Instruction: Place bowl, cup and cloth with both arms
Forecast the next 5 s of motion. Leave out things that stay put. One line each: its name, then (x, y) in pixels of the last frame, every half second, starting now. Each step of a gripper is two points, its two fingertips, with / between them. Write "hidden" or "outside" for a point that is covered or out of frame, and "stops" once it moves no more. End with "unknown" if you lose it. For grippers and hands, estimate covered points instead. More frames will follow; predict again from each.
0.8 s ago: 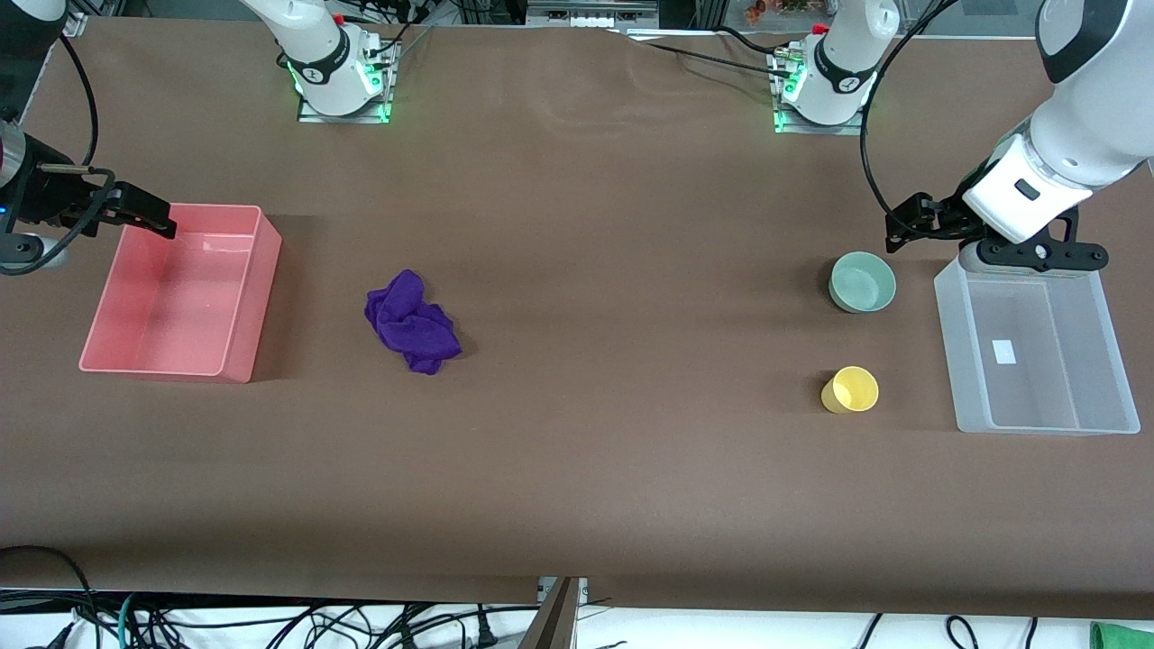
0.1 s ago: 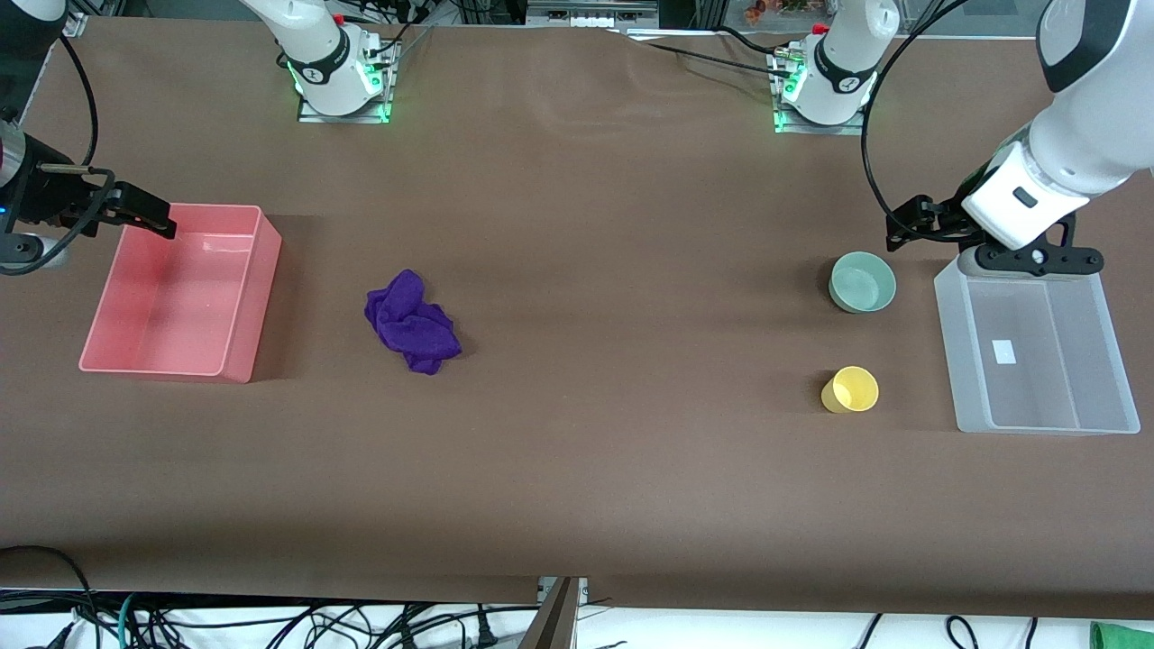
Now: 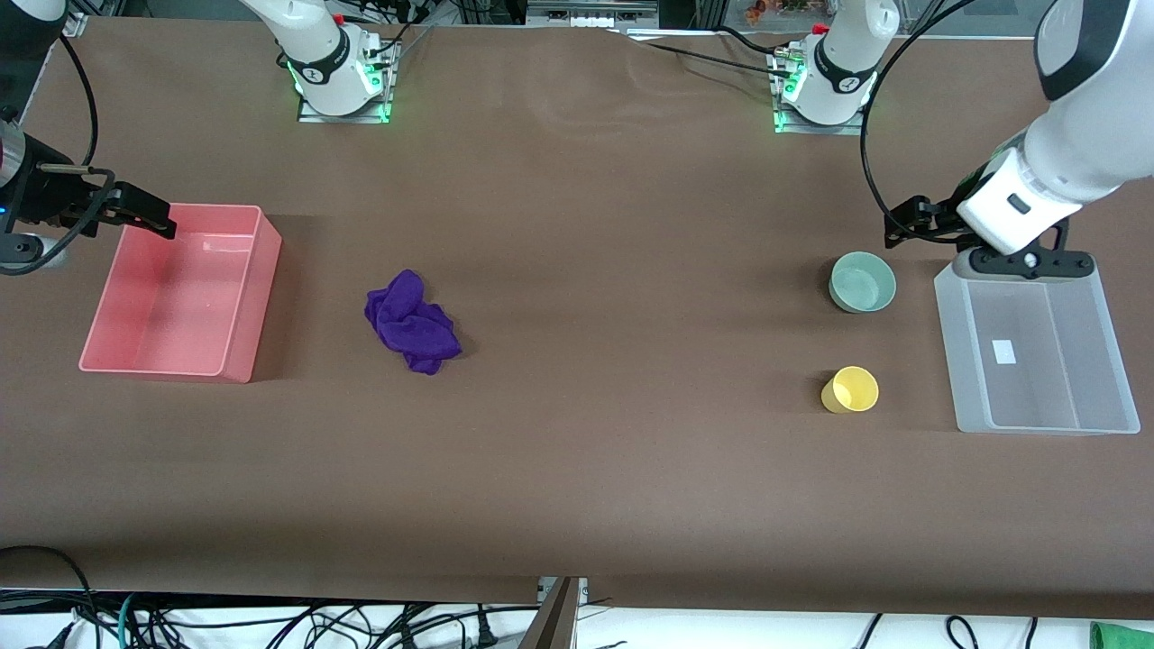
purple cloth: (413, 323) (413, 323) (413, 323) (413, 323) (413, 323) (424, 329) (318, 328) (213, 288) (140, 260) (178, 276) (215, 292)
green bowl: (862, 281) (862, 281) (862, 281) (860, 283) (864, 285) (981, 285) (1008, 318) (1008, 321) (1008, 323) hidden hidden
robot's left gripper: (889, 240)/(954, 244) (890, 260)/(945, 281) (885, 291)/(920, 329) (863, 300)/(876, 320) (878, 313)/(879, 314) (1001, 318)/(1002, 320) (1031, 346)/(1033, 349) (1036, 333)/(1060, 367) (915, 355)/(957, 392) (851, 385)/(879, 404) (869, 399)/(870, 400)
robot's right gripper: (98, 230)/(170, 232) (138, 246)/(207, 246) (288, 312)/(345, 304) (363, 328)/(410, 321) (386, 330)/(419, 324) (400, 334)/(401, 334) (286, 313)/(287, 312) (128, 256)/(129, 256) (107, 240)/(108, 239) (108, 246)/(129, 241) (62, 267)/(121, 252)

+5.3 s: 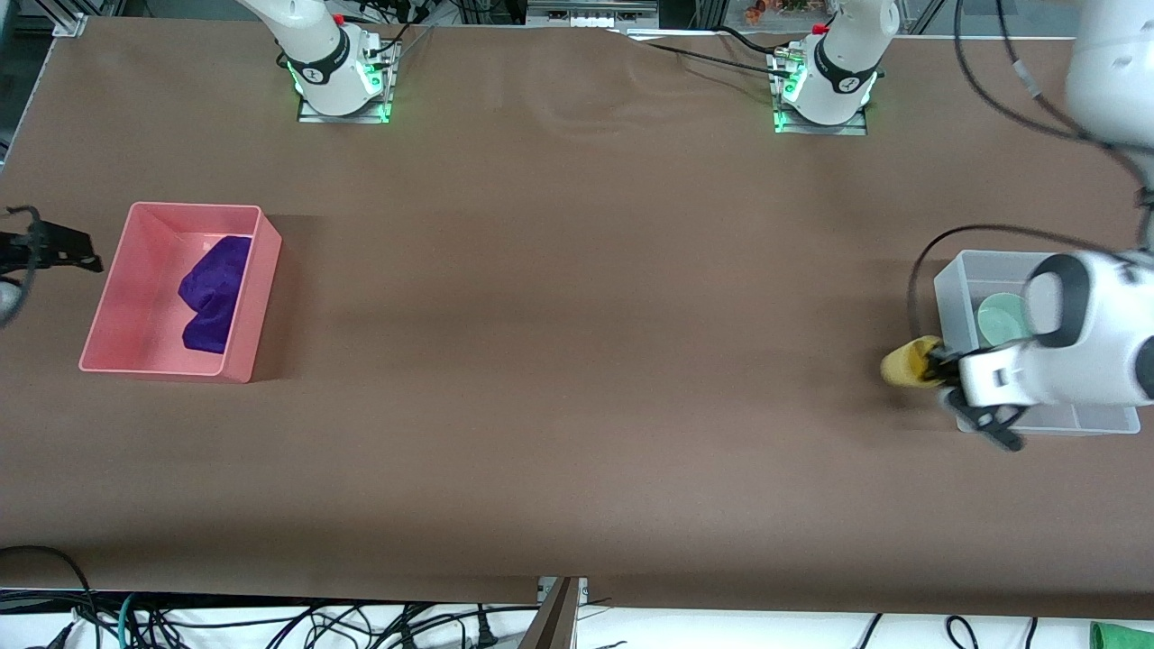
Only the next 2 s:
yellow cup: (911, 362) (1025, 309) hidden hidden hidden
robot's left gripper: (925, 375)/(927, 376) (1052, 319)/(1053, 321) (1031, 321)/(1048, 338) (974, 304)/(1023, 342) (885, 293)/(949, 309)
robot's right gripper: (22, 288)/(96, 266) (38, 271)/(119, 260) (96, 224)/(172, 225) stops

